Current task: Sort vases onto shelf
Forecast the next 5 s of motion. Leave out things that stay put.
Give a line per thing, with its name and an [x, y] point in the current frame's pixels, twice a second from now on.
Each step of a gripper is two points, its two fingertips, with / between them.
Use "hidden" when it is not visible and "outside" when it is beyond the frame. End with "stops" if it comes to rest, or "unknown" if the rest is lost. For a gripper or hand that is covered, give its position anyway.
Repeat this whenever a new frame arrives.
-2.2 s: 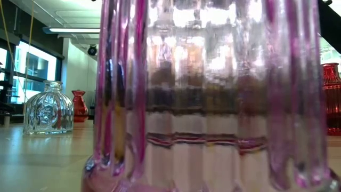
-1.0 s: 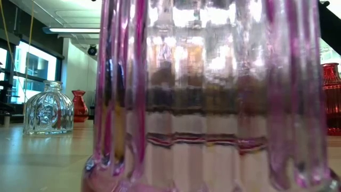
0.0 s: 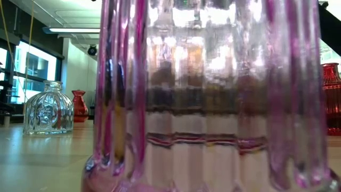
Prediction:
robot's right gripper: [161, 53]/[161, 52] [161, 53]/[161, 52] [175, 44]/[175, 44] [187, 46]/[187, 46] [191, 48]/[191, 48] [190, 51]/[190, 52] [187, 53]/[188, 54] [187, 54]/[187, 54] [189, 51]/[189, 51] [204, 46]/[204, 46] [207, 49]/[207, 49]

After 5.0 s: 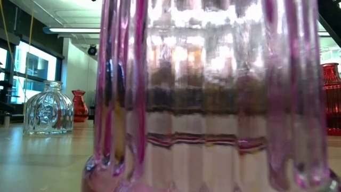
robot's right gripper: [207, 49]/[207, 49] [217, 52]/[217, 53] [216, 50]/[216, 51] [214, 52]/[214, 53] [215, 53]/[216, 54] [215, 53]/[215, 54] [215, 55]/[215, 55] [217, 52]/[217, 53] [215, 47]/[215, 48] [206, 33]/[206, 34] [207, 24]/[208, 26]

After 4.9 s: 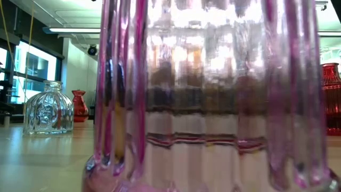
robot's right gripper: [207, 25]/[208, 27] [207, 21]/[209, 24] [238, 36]/[240, 37] [249, 65]/[252, 67] [258, 78]/[263, 79] [259, 86]/[263, 88] [262, 88]/[264, 88] [266, 88]/[266, 88] [265, 70]/[265, 70] [258, 40]/[258, 40] [250, 26]/[250, 26]

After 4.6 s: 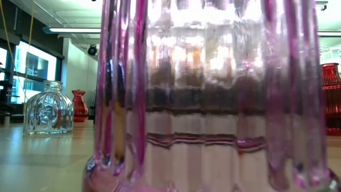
robot's right gripper: [256, 38]/[256, 38] [248, 23]/[248, 23] [223, 19]/[223, 19] [193, 25]/[193, 25] [182, 26]/[182, 26] [176, 30]/[176, 30] [174, 31]/[174, 31] [175, 31]/[175, 32] [176, 31]/[177, 32] [173, 36]/[173, 37] [172, 39]/[173, 41]

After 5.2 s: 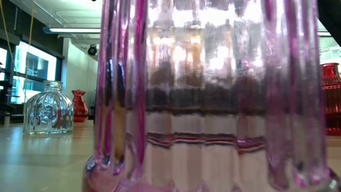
robot's right gripper: [172, 38]/[173, 39] [171, 40]/[171, 41] [169, 41]/[170, 42] [172, 45]/[173, 46] [168, 36]/[168, 37] [161, 40]/[162, 42] [163, 46]/[164, 47] [164, 46]/[165, 47] [173, 33]/[174, 35] [199, 16]/[200, 18] [242, 22]/[243, 24]

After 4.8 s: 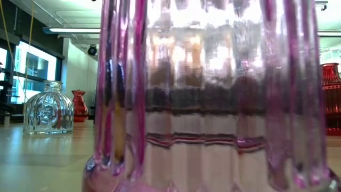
red ribbed glass vase: [331, 101] [331, 101] [331, 101] [331, 101] [331, 101] [329, 98] [327, 94] hidden hidden hidden hidden
robot's right gripper: [228, 20]/[229, 22] [270, 33]/[273, 37] [307, 47]/[311, 51] [324, 59]/[329, 63] [329, 71]/[333, 73] [326, 72]/[327, 72] [304, 53]/[304, 53] [260, 30]/[260, 30] [225, 30]/[225, 30] [208, 36]/[208, 36] [201, 38]/[201, 38]

